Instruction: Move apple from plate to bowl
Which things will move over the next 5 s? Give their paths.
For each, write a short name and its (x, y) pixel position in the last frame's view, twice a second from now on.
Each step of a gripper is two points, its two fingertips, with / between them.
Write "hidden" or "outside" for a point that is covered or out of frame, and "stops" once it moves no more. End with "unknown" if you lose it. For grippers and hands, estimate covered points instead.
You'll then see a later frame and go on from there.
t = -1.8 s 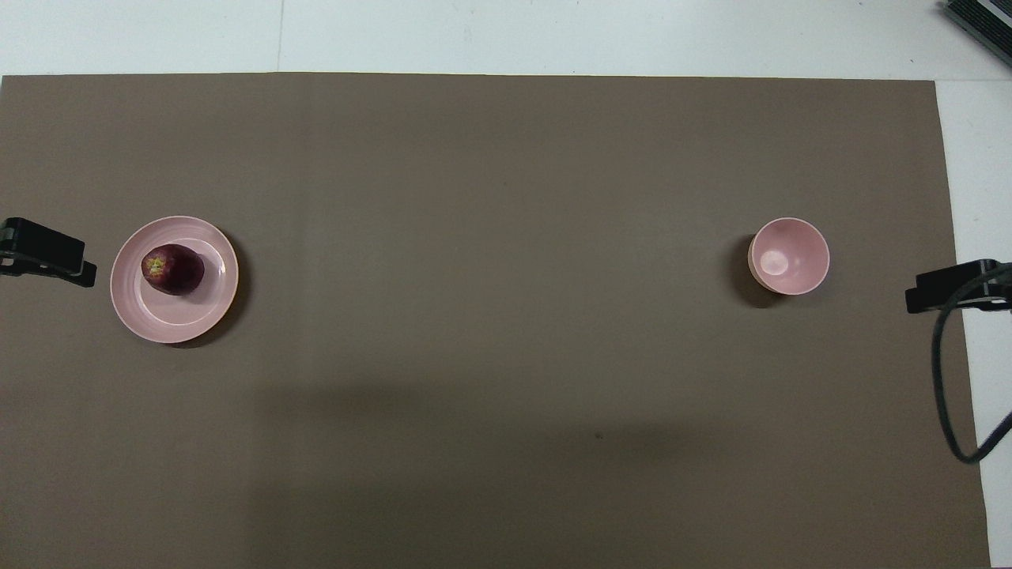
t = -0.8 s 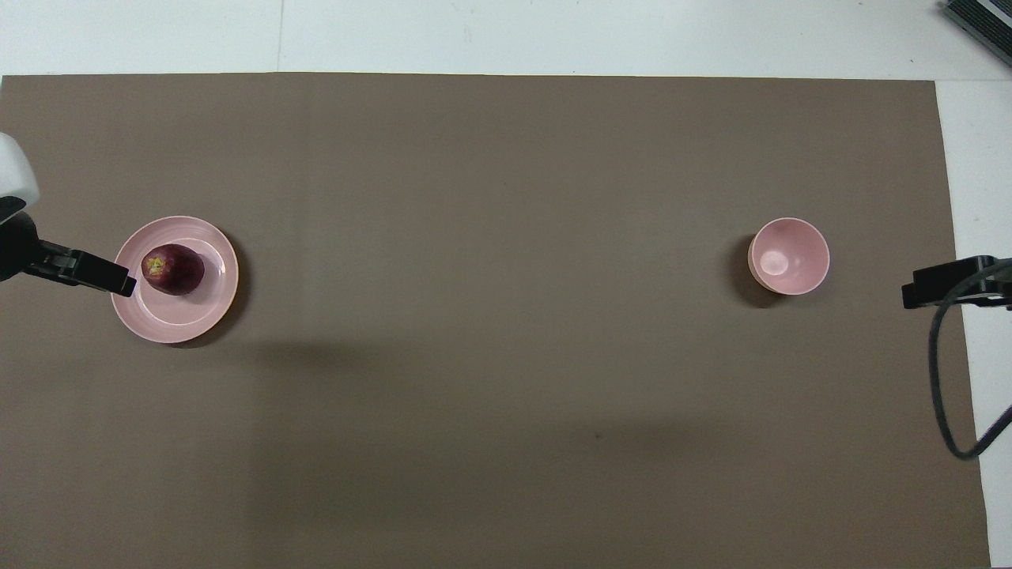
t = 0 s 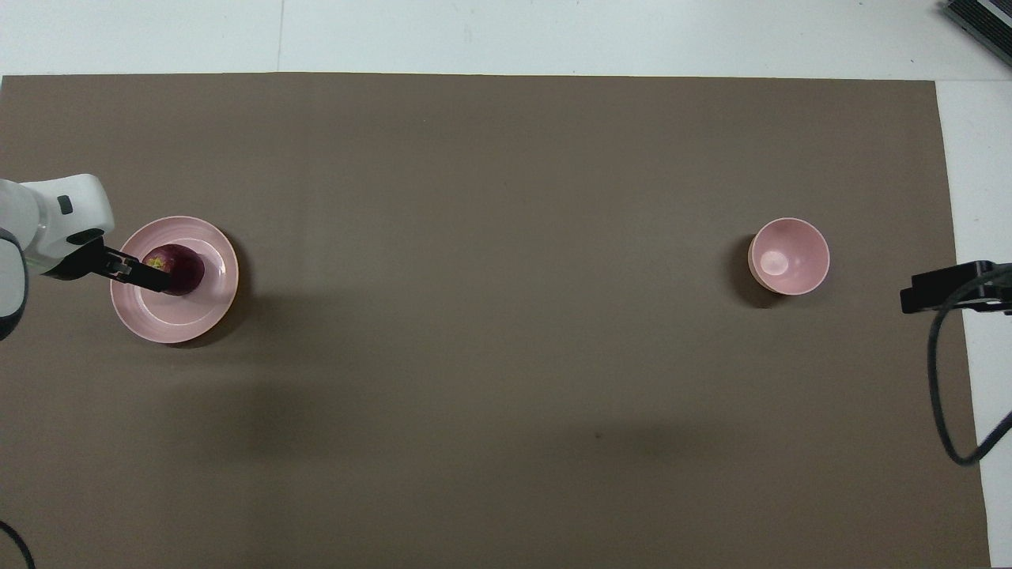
dark red apple: (172, 269) (172, 269) (172, 269) (170, 264) (169, 258) (207, 259) (305, 260) (407, 264) (508, 280) (570, 294) (618, 309)
robot's left gripper: (162, 281)/(106, 260) (182, 266)/(128, 246) (196, 275)/(142, 259) (193, 265)/(149, 261) (185, 252)/(140, 258) (227, 248)/(184, 264) (301, 230)/(271, 267) (426, 238)/(402, 287) (526, 248)/(504, 308) (584, 262)/(563, 326) (636, 276)/(618, 340)
robot's right gripper: (1002, 303)/(909, 301) (1001, 304)/(908, 301) (1000, 305)/(907, 302) (1000, 305)/(907, 303) (1000, 306)/(907, 304) (990, 297)/(896, 297) (903, 324)/(831, 326) (759, 344)/(711, 348) (686, 338)/(662, 324) (670, 316)/(670, 285) (663, 313)/(670, 279)

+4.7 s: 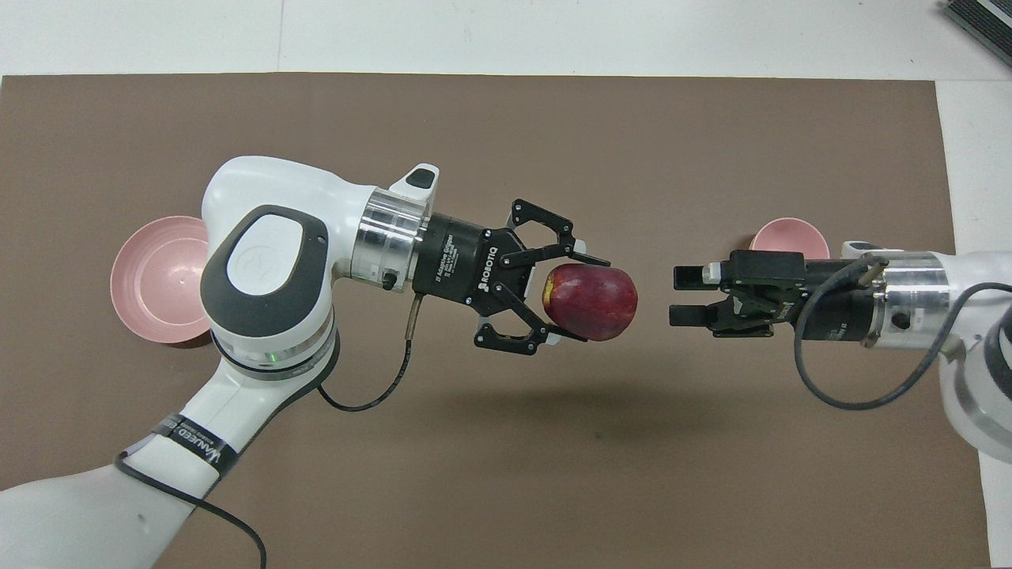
dark red apple: (590, 300) (637, 314) (670, 325) (673, 328) (667, 332) (669, 344) (706, 354) (772, 306) (808, 264) (807, 255) (795, 258)
robot's left gripper: (607, 268)/(588, 332) (651, 280)/(634, 344) (685, 290)/(668, 355) (688, 292)/(671, 357) (679, 274)/(658, 360) (584, 267)/(551, 336) (472, 261)/(423, 305) (349, 216)/(301, 254) (296, 217)/(241, 240) (268, 191)/(208, 215) (208, 183)/(142, 199)
robot's right gripper: (669, 313)/(673, 279) (663, 316)/(670, 281) (662, 325)/(668, 295) (664, 326)/(670, 298) (658, 330)/(662, 301) (664, 342)/(660, 317) (714, 351)/(686, 337) (792, 301)/(747, 297) (833, 252)/(782, 262) (832, 240)/(783, 251) (818, 247)/(772, 258)

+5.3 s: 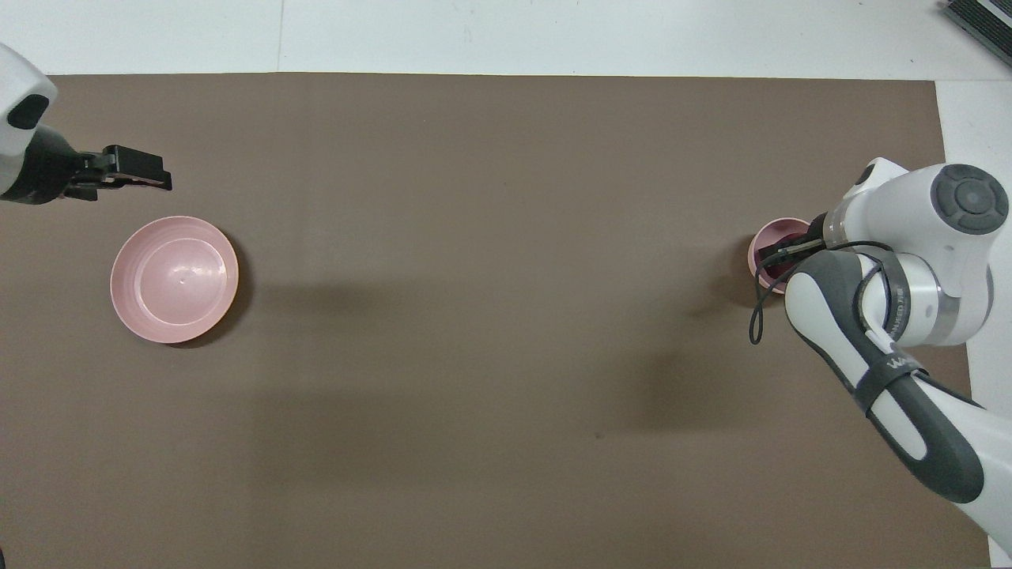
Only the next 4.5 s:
robot's left gripper: (161, 180)/(90, 190) (93, 207)/(9, 207) (102, 227)/(15, 220) (109, 259)/(24, 248) (95, 261)/(10, 253) stops
robot's right gripper: (813, 246)/(768, 256) (819, 237)/(764, 250) (852, 232)/(787, 234) (940, 276)/(858, 268) outside/(942, 307) (959, 323)/(870, 315) (1005, 322)/(917, 312) outside/(930, 305) outside/(928, 298) outside/(928, 298)

